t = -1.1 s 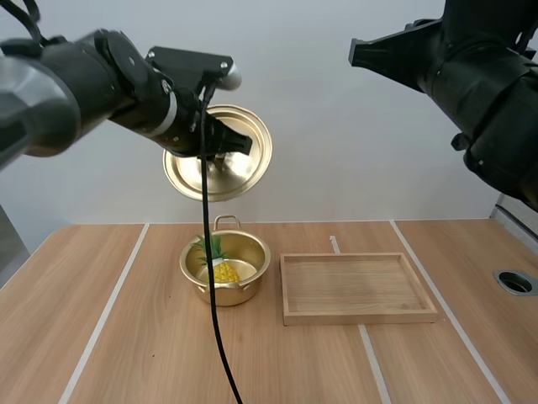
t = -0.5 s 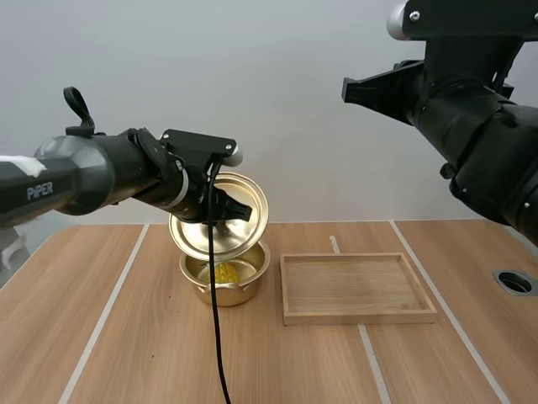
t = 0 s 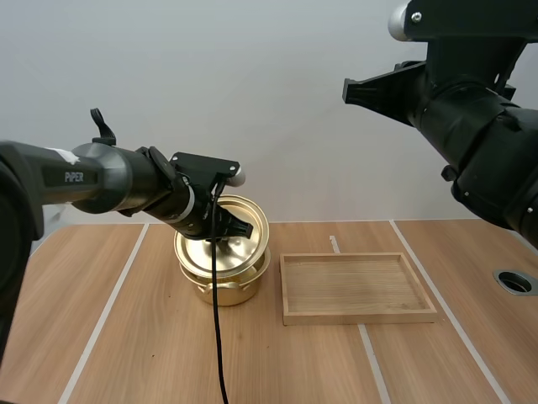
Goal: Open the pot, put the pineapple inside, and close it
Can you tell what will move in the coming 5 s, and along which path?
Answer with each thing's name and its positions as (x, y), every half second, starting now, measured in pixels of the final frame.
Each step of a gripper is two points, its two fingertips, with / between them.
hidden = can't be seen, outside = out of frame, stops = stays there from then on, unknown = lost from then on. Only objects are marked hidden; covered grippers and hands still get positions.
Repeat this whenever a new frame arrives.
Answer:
gold pot lid with black knob: (222, 237) (223, 247) (225, 253) stops
robot's left gripper: (214, 227)/(228, 230) (216, 240)/(229, 243) (218, 247)/(231, 250) (218, 247)/(230, 250) (217, 249)/(230, 252) (205, 243)/(238, 251) (211, 241)/(244, 248) (212, 179)/(248, 187) (207, 116)/(246, 125) (194, 25)/(194, 25) (145, 19)/(146, 19)
robot's right gripper: (398, 74)/(398, 74) (398, 74)/(398, 74) (398, 74)/(398, 74) (398, 74)/(398, 74) (398, 74)/(398, 74) (398, 74)/(398, 74) (398, 74)/(398, 74) (398, 74)/(398, 74) (398, 74)/(398, 74) (405, 66)/(405, 66) (440, 28)/(440, 28)

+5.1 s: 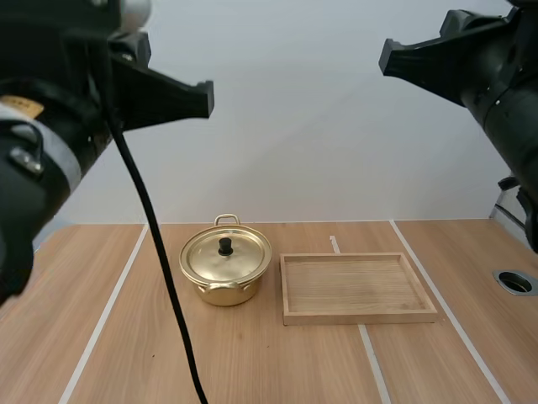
robot's left gripper: (143, 34)/(144, 34) (148, 150)/(148, 150) (137, 198)/(138, 198) (139, 218)/(139, 218) (146, 235)/(146, 235) (157, 284)/(157, 284) stops
robot's right gripper: (445, 26)/(445, 26) (425, 125)/(425, 125) (411, 178)/(411, 178) (411, 212)/(411, 212) (412, 217)/(412, 217) (412, 272)/(412, 272) (418, 260)/(418, 260) (409, 249)/(409, 249) (366, 294)/(366, 294) (378, 299)/(378, 299) (374, 300)/(374, 300)

